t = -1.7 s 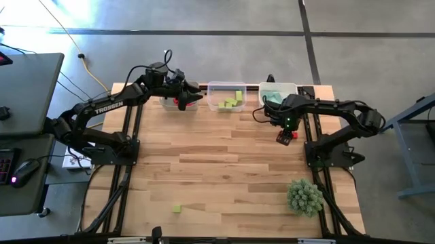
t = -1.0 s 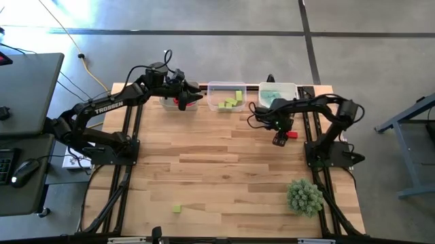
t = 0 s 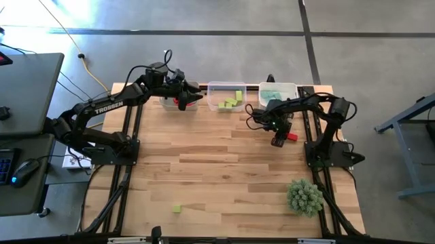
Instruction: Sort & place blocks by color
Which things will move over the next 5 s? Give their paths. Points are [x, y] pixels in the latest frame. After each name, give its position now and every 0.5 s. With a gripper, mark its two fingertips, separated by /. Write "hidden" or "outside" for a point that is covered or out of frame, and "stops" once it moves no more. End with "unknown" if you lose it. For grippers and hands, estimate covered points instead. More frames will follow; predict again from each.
red rectangular block: [290, 136] [264, 131] [242, 123] [230, 117] [217, 118] [201, 115] [197, 111] [195, 111] stops
robot's left gripper: [201, 91]/[203, 97] [201, 92]/[203, 98] [202, 101]/[201, 105] [201, 106]/[199, 109] [196, 115]/[191, 117] [192, 118]/[186, 120] [194, 113]/[185, 116] [197, 114]/[188, 118] [198, 119]/[188, 124] [199, 116]/[194, 119] [196, 118]/[194, 119]
robot's right gripper: [285, 138]/[287, 135] [265, 134]/[266, 131] [239, 123]/[241, 120] [229, 120]/[231, 117] [214, 121]/[215, 117] [201, 118]/[200, 113] [198, 114]/[197, 110] stops

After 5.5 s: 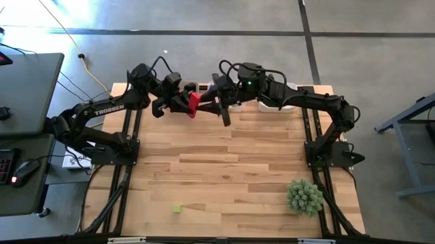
red rectangular block: [193, 105] [194, 102] [195, 100] [196, 94] [194, 77] [183, 83] [181, 89] [188, 97] stops
robot's left gripper: [196, 111]/[194, 112] [196, 109]/[195, 110] [196, 110]/[195, 111] [197, 98]/[196, 99] [196, 82]/[196, 83] [184, 85]/[185, 85] [181, 91]/[182, 92] [180, 93]/[183, 95] [181, 100]/[184, 102] [181, 122]/[183, 126] [176, 148]/[177, 152]
robot's right gripper: [195, 108]/[194, 103] [196, 104]/[195, 99] [196, 105]/[195, 97] [197, 91]/[199, 82] [205, 71]/[208, 63] [212, 66]/[216, 59] [214, 68]/[217, 61] [215, 71]/[218, 63] [215, 72]/[218, 64] [216, 73]/[219, 66] [216, 85]/[219, 78]

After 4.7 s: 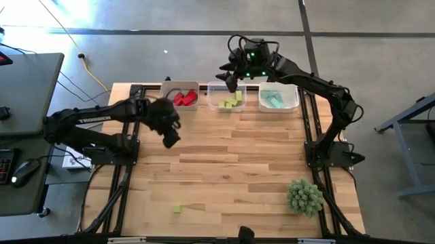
robot's left gripper: [178, 134]/[180, 138] [173, 156]/[175, 162] [167, 172]/[168, 177] [162, 181]/[164, 189] [166, 197]/[166, 207] [173, 203]/[172, 213] [174, 204]/[174, 214] [177, 202]/[176, 213] [178, 204]/[177, 211] [182, 197]/[182, 202] [192, 174]/[192, 179]
robot's right gripper: [216, 76]/[219, 69] [215, 93]/[218, 85] [213, 104]/[216, 96] [214, 109]/[216, 102] [214, 110]/[216, 102] stops

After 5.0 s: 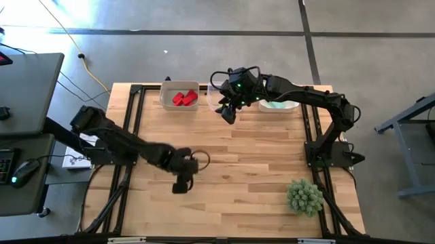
lime green cube: hidden [200, 139] [207, 96] [214, 82] [219, 89] hidden [217, 101] stops
robot's left gripper: [192, 174]/[192, 179] [202, 138]/[202, 143] [209, 95]/[211, 99] [212, 79]/[214, 82] [217, 87]/[219, 90] [215, 92]/[219, 96] [216, 92]/[220, 96] [218, 82]/[222, 86] [211, 91]/[213, 96] [192, 109]/[193, 115] [178, 119]/[179, 125]
robot's right gripper: [216, 111]/[219, 104] [220, 97]/[225, 90] [222, 75]/[228, 70] [225, 63]/[231, 58] [227, 64]/[233, 59] [230, 70]/[236, 65] [230, 72]/[237, 67] [225, 86]/[231, 80] [217, 111]/[220, 104] [212, 130]/[215, 123] [207, 151]/[209, 143]

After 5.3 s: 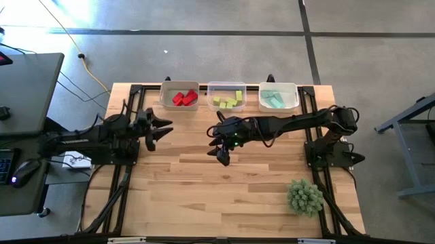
robot's right gripper: [207, 153]/[209, 145] [207, 153]/[209, 145] [219, 141]/[221, 132] [252, 138]/[252, 130] [273, 140]/[272, 132] [276, 142]/[275, 134] [275, 143]/[273, 135] stops

